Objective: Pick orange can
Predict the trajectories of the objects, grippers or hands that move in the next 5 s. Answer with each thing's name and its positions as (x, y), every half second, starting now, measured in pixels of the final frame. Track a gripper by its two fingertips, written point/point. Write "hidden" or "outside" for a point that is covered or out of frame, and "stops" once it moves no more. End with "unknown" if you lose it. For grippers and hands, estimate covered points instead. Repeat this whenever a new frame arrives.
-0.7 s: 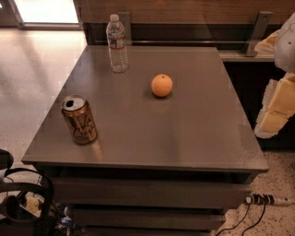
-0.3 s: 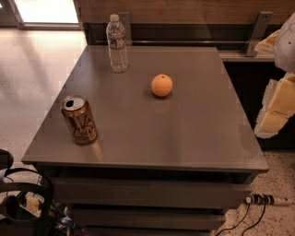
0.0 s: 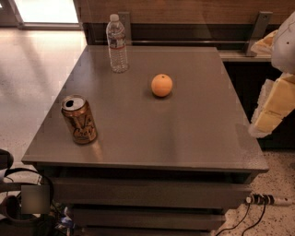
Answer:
robot gripper: (252, 48)/(253, 132) (225, 62)/(217, 138) (197, 73)/(184, 142) (177, 79)/(163, 144) (176, 78)/(161, 143) (159, 83)/(142, 148) (142, 85)/(121, 151) (128, 87)/(102, 154) (117, 89)/(87, 153) (103, 90)/(71, 152) (86, 98)/(63, 142)

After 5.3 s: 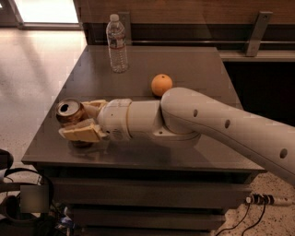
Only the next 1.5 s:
orange can: (75, 123) (72, 121) (70, 118) (69, 117)
robot gripper: (75, 106)/(61, 132) (73, 104)/(59, 129) (71, 102)/(57, 127) (70, 101)/(56, 125)

